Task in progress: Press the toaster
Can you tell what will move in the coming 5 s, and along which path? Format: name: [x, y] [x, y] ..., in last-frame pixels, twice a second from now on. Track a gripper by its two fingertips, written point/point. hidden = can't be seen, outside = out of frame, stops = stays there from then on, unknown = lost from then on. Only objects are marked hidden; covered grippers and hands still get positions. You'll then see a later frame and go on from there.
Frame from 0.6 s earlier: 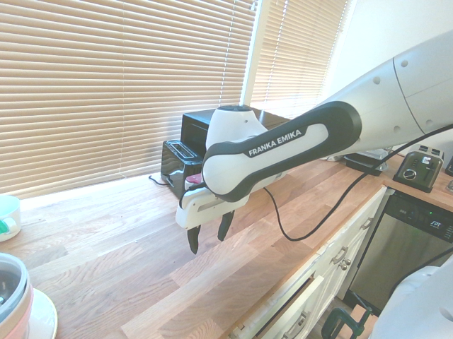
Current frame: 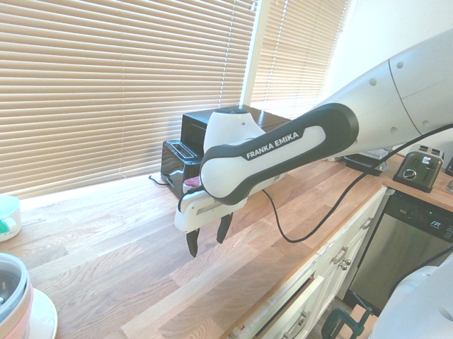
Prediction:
robot gripper: [194, 257]/[219, 244] [192, 223]/[218, 213] [190, 189]/[216, 183] [188, 157]/[214, 154] [189, 160]/[214, 157] [186, 160]/[211, 157] [188, 161]/[209, 158] [192, 161]/[206, 160] [196, 163]/[202, 162] [197, 165]/[200, 164] [196, 171]/[199, 170]

